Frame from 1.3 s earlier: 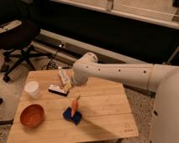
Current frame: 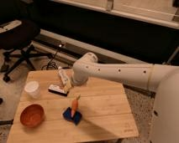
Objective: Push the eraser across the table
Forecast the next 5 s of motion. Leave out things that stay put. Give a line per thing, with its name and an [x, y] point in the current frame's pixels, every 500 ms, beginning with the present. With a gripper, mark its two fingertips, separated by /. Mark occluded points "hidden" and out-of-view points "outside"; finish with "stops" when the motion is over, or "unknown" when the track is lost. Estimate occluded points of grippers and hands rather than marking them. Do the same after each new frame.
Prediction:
black and white eraser: [59, 90] [59, 90] [59, 90] [59, 90] [59, 90] [59, 90] [59, 90] [59, 90] [59, 90] [58, 91] [58, 94]
robot's right gripper: [82, 85]/[64, 91] [82, 86]/[64, 92] [82, 86]/[64, 92] [78, 80]/[61, 88] [70, 68]/[59, 77] [58, 72]/[56, 75] [56, 78]/[56, 79] [56, 80]/[56, 81] [57, 81]/[57, 82] [57, 83]/[57, 84] [58, 85]/[58, 86]

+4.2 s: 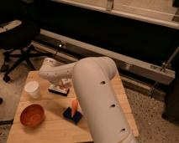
black and white eraser: [59, 90] [58, 92] [58, 95] [57, 97] [55, 100] [53, 106] [51, 112] [49, 114] stops
robot's right gripper: [57, 82]/[57, 83] [57, 84]/[57, 85] [59, 87]/[59, 88] [60, 92]/[60, 93] [58, 95]/[57, 96] [56, 100]/[56, 101] [54, 106]/[54, 107] [52, 108]/[52, 110] [52, 108]/[51, 109] [54, 104]/[54, 105] [55, 104]/[55, 105]

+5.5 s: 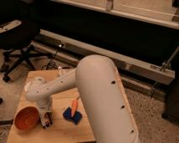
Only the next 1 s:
black and white eraser: [45, 117] [36, 120] [35, 121]
red-brown bowl: [27, 119] [17, 123] [16, 124]
robot's right gripper: [50, 110]/[50, 112] [41, 114]/[41, 115] [41, 114]/[40, 115]

